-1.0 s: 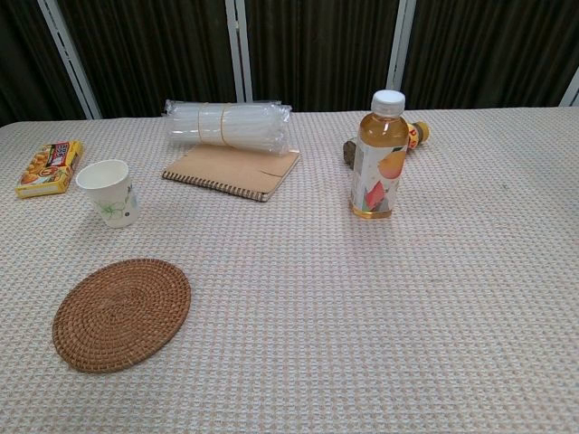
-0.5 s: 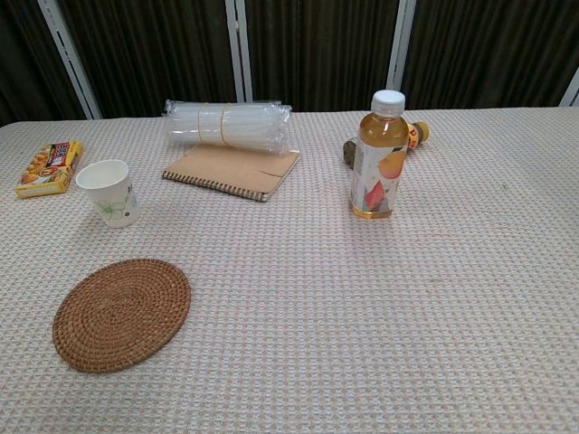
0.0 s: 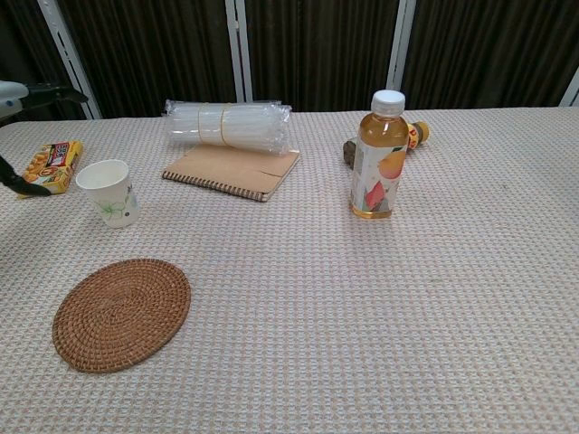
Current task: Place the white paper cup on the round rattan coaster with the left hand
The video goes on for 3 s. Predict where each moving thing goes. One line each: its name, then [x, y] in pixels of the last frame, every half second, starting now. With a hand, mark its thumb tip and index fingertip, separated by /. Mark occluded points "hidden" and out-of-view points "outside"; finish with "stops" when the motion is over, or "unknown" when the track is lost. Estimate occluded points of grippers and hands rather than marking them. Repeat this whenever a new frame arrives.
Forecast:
white paper cup: [109, 193] [109, 193] [111, 188] [130, 199] [130, 256] [119, 275] [119, 274]
left robot hand: [49, 193]/[87, 99] [87, 205]/[121, 146] [99, 201]/[120, 153] [118, 213]/[142, 165] [112, 273]/[151, 220] [88, 287]/[140, 222] [46, 253]/[124, 143]

